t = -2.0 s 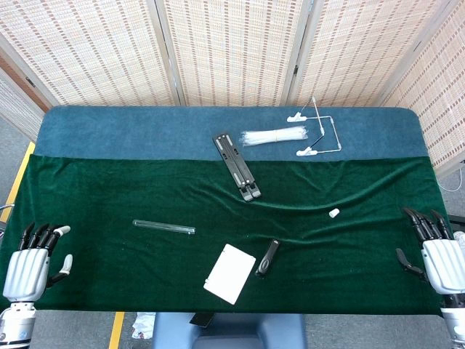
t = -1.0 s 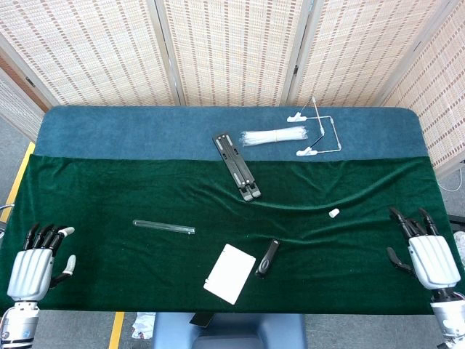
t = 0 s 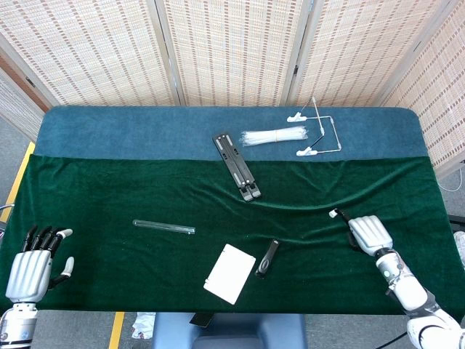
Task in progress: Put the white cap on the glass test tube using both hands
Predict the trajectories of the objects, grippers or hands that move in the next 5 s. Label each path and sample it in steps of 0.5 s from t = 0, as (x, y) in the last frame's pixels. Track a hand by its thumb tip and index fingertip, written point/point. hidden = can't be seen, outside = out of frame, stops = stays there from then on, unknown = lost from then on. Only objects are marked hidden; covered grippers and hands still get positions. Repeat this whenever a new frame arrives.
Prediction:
right hand: (350, 233)/(336, 210) (344, 236)/(332, 213) (346, 236)/(334, 213) (352, 230)/(341, 208) (353, 227)/(343, 206) (356, 227)/(352, 198) (360, 236)/(357, 196) (365, 220)/(362, 198) (353, 214)/(348, 201) (345, 213)/(343, 201) (344, 212)/(342, 202)

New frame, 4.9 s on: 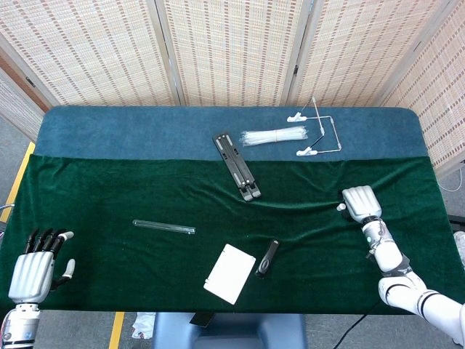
white cap: (341, 207) (341, 207) (342, 204) (366, 209) (361, 213) (360, 214) (360, 214) (361, 214) (354, 214) (317, 217) (272, 230)
glass test tube: (164, 227) (164, 227) (164, 227) (164, 227) (164, 227) (164, 227) (163, 227) (162, 226) (166, 226) (182, 228) (199, 238)
left hand: (72, 260)/(73, 234) (72, 260)/(72, 233) (78, 246)/(80, 222) (121, 230)/(126, 212) (155, 233)/(161, 216) (166, 233)/(169, 220) (163, 231)/(163, 220) (162, 231)/(162, 221) (167, 230)/(166, 221) (185, 233)/(185, 222) (203, 243)/(205, 232)
right hand: (344, 212)/(341, 201) (344, 212)/(342, 202) (345, 209)/(344, 199) (370, 214)/(367, 203) (365, 219)/(363, 207) (365, 220)/(362, 208) (365, 220)/(362, 208) (365, 220)/(362, 208) (358, 219)/(355, 207) (322, 222)/(318, 211) (276, 234)/(271, 222)

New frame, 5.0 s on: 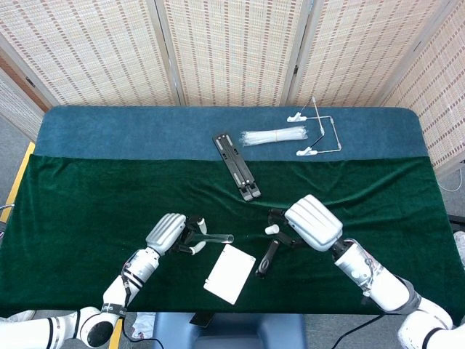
white cap: (272, 230) (247, 237) (243, 237) (244, 236) (242, 237) (239, 237) (236, 236) (238, 233) (230, 231) (214, 225) (207, 220)
glass test tube: (199, 238) (208, 241) (207, 242) (208, 242) (207, 242) (206, 242) (205, 242) (203, 239) (196, 234) (183, 226) (178, 221)
left hand: (203, 243)/(205, 232) (214, 246)/(216, 235) (216, 246)/(216, 235) (215, 247)/(216, 236) (215, 247)/(215, 236) (214, 247)/(215, 236) (213, 246)/(213, 235) (209, 243)/(209, 233) (197, 238)/(197, 228) (181, 230)/(181, 220) (168, 222)/(171, 204)
right hand: (276, 234)/(271, 222) (252, 241)/(245, 230) (248, 241)/(240, 230) (250, 240)/(242, 229) (247, 240)/(239, 230) (244, 241)/(236, 229) (241, 239)/(232, 226) (241, 237)/(224, 213) (252, 230)/(230, 196) (287, 219)/(271, 179) (326, 215)/(316, 175)

